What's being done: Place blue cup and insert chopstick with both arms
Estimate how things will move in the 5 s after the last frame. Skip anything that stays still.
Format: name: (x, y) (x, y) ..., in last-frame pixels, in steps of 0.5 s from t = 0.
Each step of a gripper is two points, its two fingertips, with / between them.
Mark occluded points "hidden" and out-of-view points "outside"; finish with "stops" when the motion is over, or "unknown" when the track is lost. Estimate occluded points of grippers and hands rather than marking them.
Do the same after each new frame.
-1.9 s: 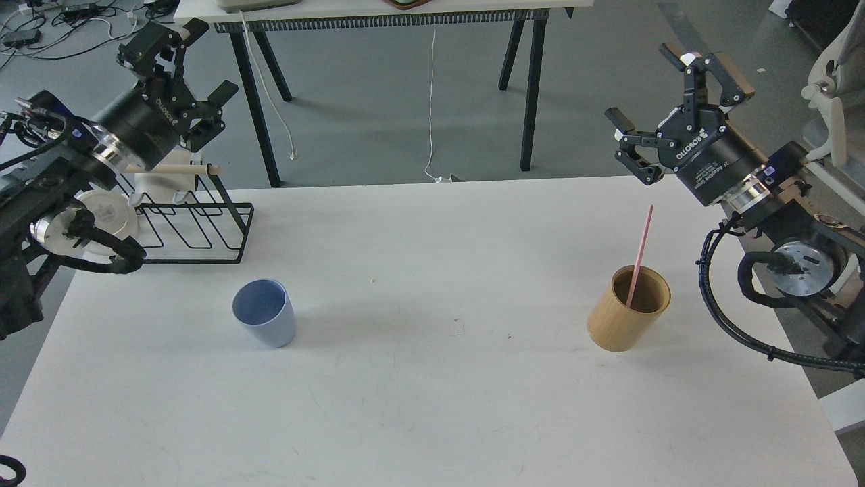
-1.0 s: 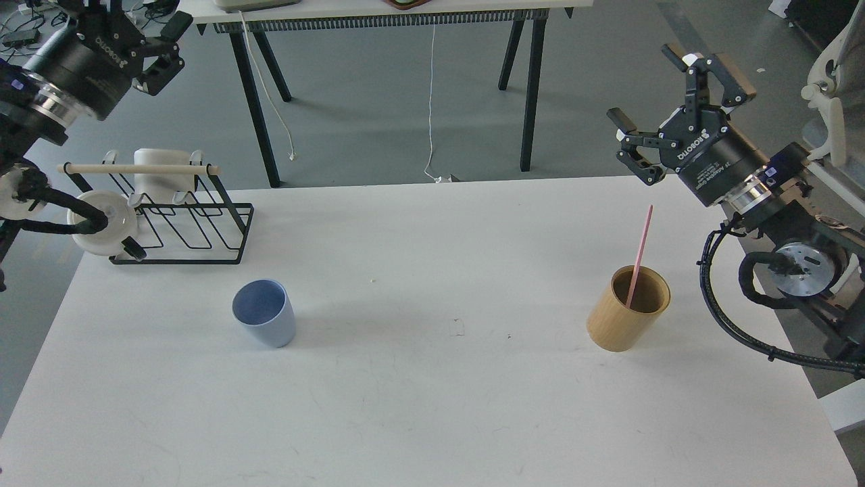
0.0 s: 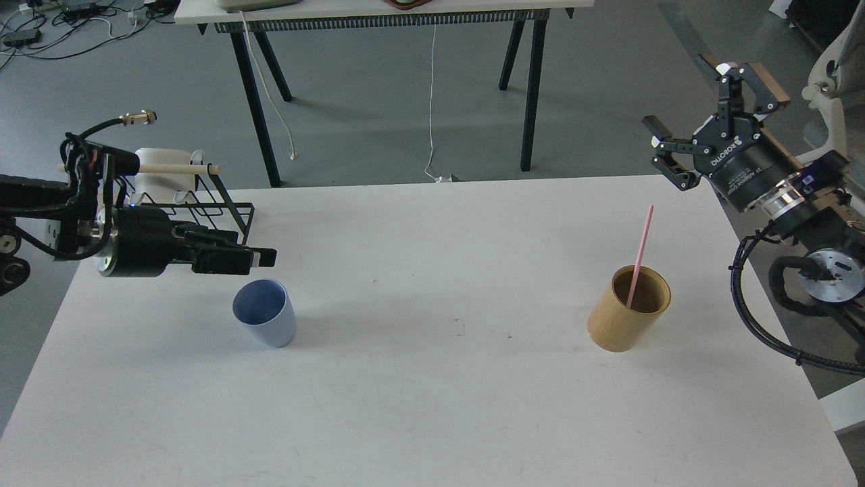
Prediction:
blue cup: (265, 313) (265, 313) (265, 313) (265, 313) (272, 311) (295, 290) (395, 270) (436, 287) (444, 310) stops
robot's left gripper: (270, 254)/(233, 238) (260, 281)/(222, 266) (261, 294)/(223, 282) (264, 301)/(240, 294) (254, 296)/(252, 295) (262, 280)/(261, 280) (371, 230)/(370, 229) (424, 256)/(423, 255) (435, 287)/(433, 284) (438, 292)/(431, 282) (469, 252)/(440, 232)
robot's right gripper: (699, 57)/(648, 114) (703, 56)/(653, 113) (707, 55)/(657, 112) (712, 58)/(662, 116) (713, 66)/(663, 123) (726, 60)/(674, 116) (855, 51)/(783, 102) (857, 76)/(788, 125) (852, 90)/(785, 139) (849, 92)/(782, 140) (850, 81)/(786, 133)

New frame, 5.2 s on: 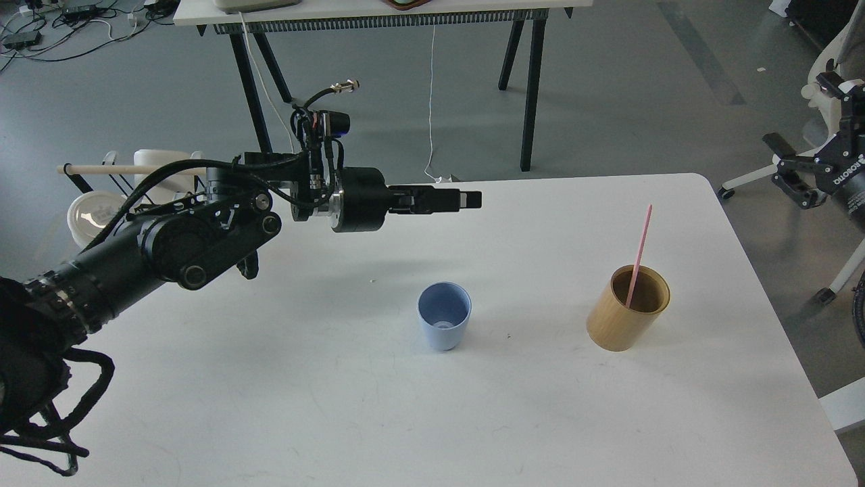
pink chopstick: (637, 271) (637, 271) (637, 271) (637, 271) (635, 271) (645, 249) (663, 220) (651, 155) (506, 170) (443, 209) (442, 240)
robot's left gripper: (476, 199)/(447, 199) outside/(318, 27) outside/(250, 47) (237, 12)/(258, 66) (244, 21)/(263, 75) (247, 23)/(266, 76) (257, 25)/(276, 79) (262, 30)/(281, 83) (266, 41)/(283, 92) (279, 56)/(293, 106) (280, 56)/(294, 107)
robot's right gripper: (821, 74)/(770, 131) (739, 140)/(762, 162) (668, 221)/(701, 224) (633, 223)/(658, 226) (629, 227)/(634, 228) (635, 226)/(636, 227) (675, 184)/(676, 184) (678, 98)/(678, 98) (512, 115)/(512, 115) (437, 157)/(438, 157) (431, 194)/(434, 192)

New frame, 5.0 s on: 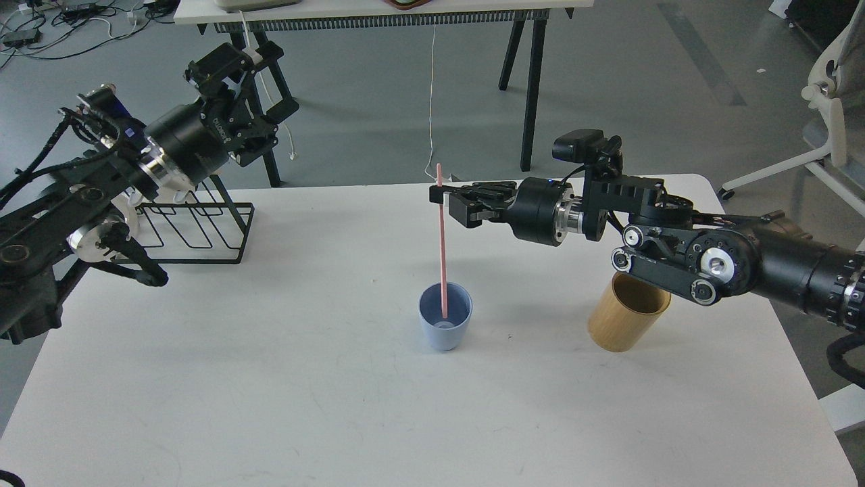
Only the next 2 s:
pink chopstick: (442, 241) (431, 279) stops
robot's left gripper: (280, 56)/(294, 107) (280, 56)/(294, 107) (256, 50)/(276, 102) (222, 64)/(246, 115) (181, 42)/(210, 96)
robot's right gripper: (430, 194)/(434, 193) (410, 205)/(443, 190) (486, 64)/(513, 79) (612, 24)/(586, 80) (612, 59)/(574, 115)

